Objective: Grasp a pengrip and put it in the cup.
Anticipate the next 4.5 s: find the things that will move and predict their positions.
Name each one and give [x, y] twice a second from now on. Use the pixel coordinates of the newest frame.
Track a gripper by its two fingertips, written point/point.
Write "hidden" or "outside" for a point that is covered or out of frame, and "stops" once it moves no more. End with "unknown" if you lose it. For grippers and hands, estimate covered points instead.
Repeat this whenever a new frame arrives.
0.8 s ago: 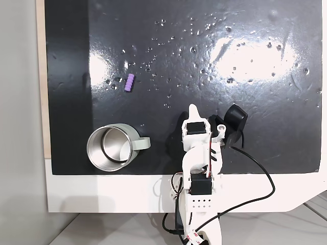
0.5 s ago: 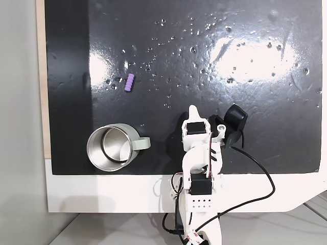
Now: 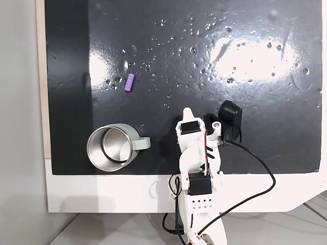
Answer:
gripper: [190, 108]/[190, 108] [173, 94]/[173, 94] [146, 77]/[143, 73] [131, 86]/[118, 72] [140, 88]/[127, 75] [136, 85]/[124, 76] [134, 86]/[134, 86] [133, 82]/[132, 82] [108, 122]/[108, 122] [109, 142]/[107, 141]

